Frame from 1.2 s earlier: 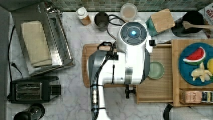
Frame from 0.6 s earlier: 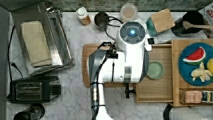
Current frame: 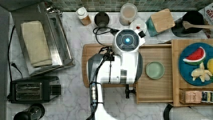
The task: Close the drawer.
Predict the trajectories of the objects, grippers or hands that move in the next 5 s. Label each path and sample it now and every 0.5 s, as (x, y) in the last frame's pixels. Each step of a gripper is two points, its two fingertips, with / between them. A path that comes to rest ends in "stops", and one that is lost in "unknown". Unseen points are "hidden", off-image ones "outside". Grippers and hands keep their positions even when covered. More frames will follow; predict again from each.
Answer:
wooden drawer with black handle: (153, 73) (153, 73) (153, 73) (153, 73) (153, 73) (153, 73) (153, 73) (164, 73) (176, 73) (186, 73) (188, 73)
small green bowl: (155, 70) (155, 70) (155, 70) (155, 70) (155, 70) (155, 70) (155, 70) (165, 70) (171, 70) hidden hidden
gripper: (122, 53)/(119, 52) (116, 61)/(113, 61) (108, 63)/(106, 63) (111, 65)/(108, 65) (112, 68)/(109, 68) (114, 71)/(111, 72) (122, 72)/(119, 73) (134, 73)/(132, 73) (146, 70)/(143, 70) (156, 70)/(153, 71) (158, 68)/(156, 68)

